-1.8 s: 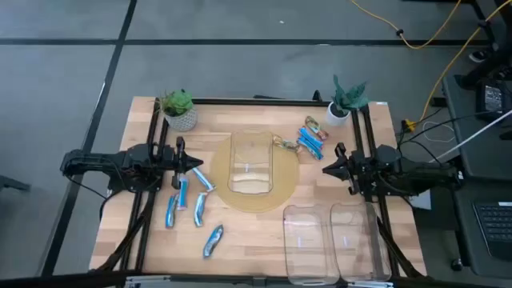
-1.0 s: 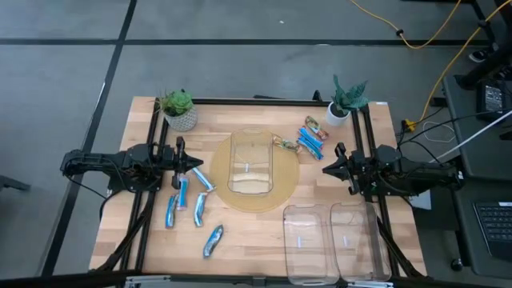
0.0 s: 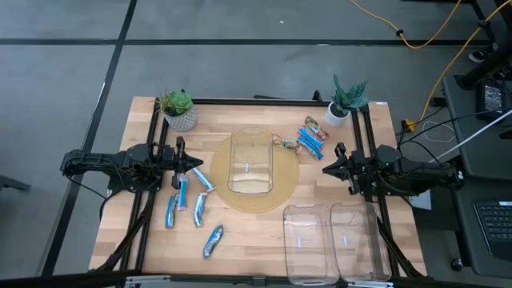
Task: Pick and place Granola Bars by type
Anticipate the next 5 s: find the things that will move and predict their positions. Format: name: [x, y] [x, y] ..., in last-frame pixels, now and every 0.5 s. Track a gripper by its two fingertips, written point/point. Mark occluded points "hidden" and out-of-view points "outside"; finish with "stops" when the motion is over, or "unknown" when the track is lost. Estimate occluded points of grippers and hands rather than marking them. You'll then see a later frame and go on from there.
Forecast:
robot's left gripper: [204, 163]/[204, 163] [204, 163]/[204, 163] [204, 163]/[204, 163] [204, 163]/[204, 163] [204, 163]/[204, 163] [204, 163]/[204, 163] [204, 163]/[204, 163] [204, 161]/[204, 162] [204, 159]/[204, 159] [203, 154]/[203, 154] [200, 146]/[200, 147]
robot's right gripper: [323, 171]/[323, 170] [323, 171]/[323, 170] [323, 171]/[323, 170] [323, 171]/[323, 170] [323, 171]/[323, 170] [323, 171]/[323, 170] [323, 171]/[323, 170] [323, 171]/[323, 170] [324, 166]/[324, 165] [324, 162]/[324, 161] [327, 157]/[326, 156]

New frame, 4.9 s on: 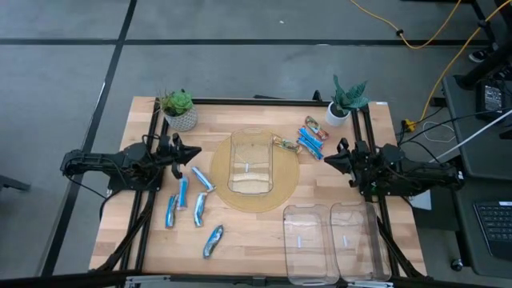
blue granola bar: [203, 179] [203, 179] [203, 179] [203, 179] [203, 179] [203, 179] [203, 179] [203, 179] [203, 178] [205, 168] [216, 148]
robot's left gripper: [202, 149]/[202, 149] [193, 133]/[193, 135] [198, 132]/[198, 134] [198, 137]/[200, 145] [197, 146]/[200, 161] [202, 163]/[199, 177] [203, 171]/[200, 184] [205, 175]/[203, 184] [202, 178]/[202, 180] [206, 169]/[205, 171] [222, 145]/[222, 147]
robot's right gripper: [325, 160]/[325, 159] [331, 148]/[331, 146] [327, 139]/[327, 137] [322, 141]/[322, 139] stops

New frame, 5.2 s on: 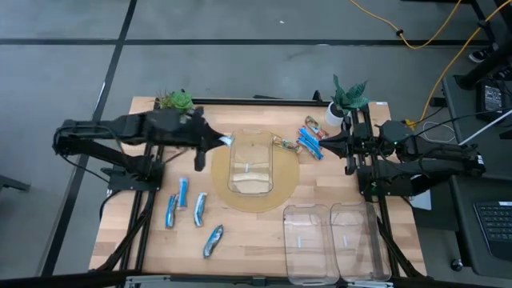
blue granola bar: [222, 139] [234, 138] [250, 135] [260, 140] [266, 149] [269, 152] [273, 156] [276, 152] [280, 145] stops
robot's left gripper: [229, 138]/[229, 140] [232, 135]/[232, 137] [259, 128]/[259, 130] [262, 141]/[263, 142] [264, 152]/[264, 153] [265, 159]/[265, 161] [271, 159]/[270, 160] [280, 149]/[280, 150] [282, 143]/[282, 145] stops
robot's right gripper: [319, 144]/[319, 142] [318, 144]/[318, 142] [318, 143]/[318, 142] [318, 143]/[318, 142] [318, 144]/[318, 142] [318, 144]/[318, 142] [318, 146]/[318, 145] [308, 154]/[306, 146] [291, 154]/[290, 134] [282, 153]/[281, 137] [282, 145]/[281, 142]

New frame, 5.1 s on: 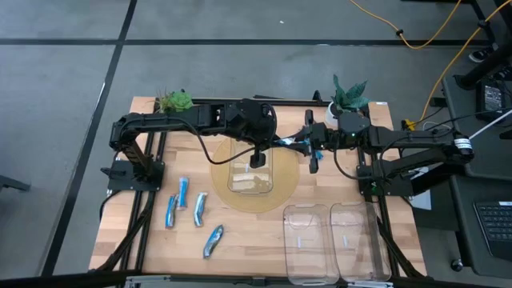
blue granola bar: [282, 142] [282, 143] [288, 149] [304, 187] [307, 206] [306, 218] [305, 230] stops
robot's left gripper: [283, 142]/[282, 144] [280, 142]/[279, 151] [261, 136]/[260, 148] [256, 123]/[257, 134] [254, 116]/[256, 126] [255, 117]/[256, 128] [255, 119]/[256, 128] [251, 121]/[252, 130] [231, 125]/[233, 134] [215, 138]/[218, 146] [205, 157]/[211, 163]
robot's right gripper: [282, 145]/[281, 142] [281, 144]/[281, 142] [288, 148]/[288, 145] [306, 193]/[305, 190] [311, 217]/[310, 214] [308, 227]/[307, 224] [308, 235]/[308, 230] [310, 237]/[308, 226] [311, 211]/[310, 201] [300, 175]/[300, 165] [293, 156]/[293, 146]

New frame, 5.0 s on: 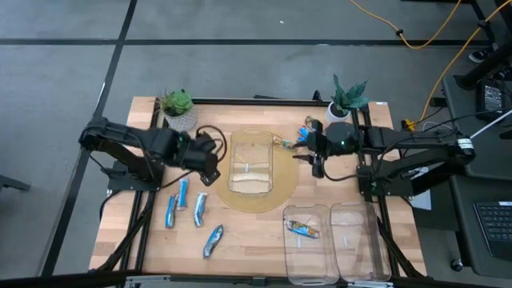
blue granola bar: [200, 209] [200, 209] hidden [200, 209] [201, 210] [201, 211] [202, 212] [203, 209] [207, 196] [212, 172] [214, 148]
robot's left gripper: [205, 157]/[211, 163] [204, 189]/[211, 193] [196, 201]/[207, 207] [193, 203]/[204, 210] [190, 208]/[199, 212] [196, 210]/[201, 213] [201, 213]/[201, 213] [203, 212]/[203, 212] [207, 199]/[207, 199] [212, 173]/[212, 173] [213, 147]/[213, 147]
robot's right gripper: [293, 156]/[293, 146] [293, 150]/[293, 140] [290, 145]/[290, 135] [288, 142]/[289, 132] stops

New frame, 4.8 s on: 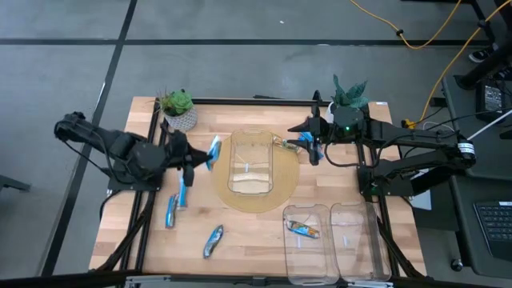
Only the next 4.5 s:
blue granola bar: [214, 153] [215, 140] [231, 132] [245, 126] [256, 126] [263, 125] [263, 125] [263, 126] [267, 127] [283, 131]
robot's left gripper: [212, 155]/[212, 155] [215, 142]/[215, 142] [227, 131]/[227, 131] [248, 126]/[248, 126] [260, 128]/[260, 129] [260, 128]/[260, 128] [260, 128]/[260, 128] [260, 127]/[260, 128] [255, 126]/[255, 134] [251, 124]/[251, 133]
robot's right gripper: [287, 140]/[288, 131] [287, 139]/[287, 130] [286, 137]/[287, 127] [285, 132]/[286, 122] [284, 130]/[286, 114] [263, 131]/[264, 114] [260, 130]/[260, 115] [260, 124]/[260, 121] [261, 123]/[261, 121] [282, 129]/[282, 127]

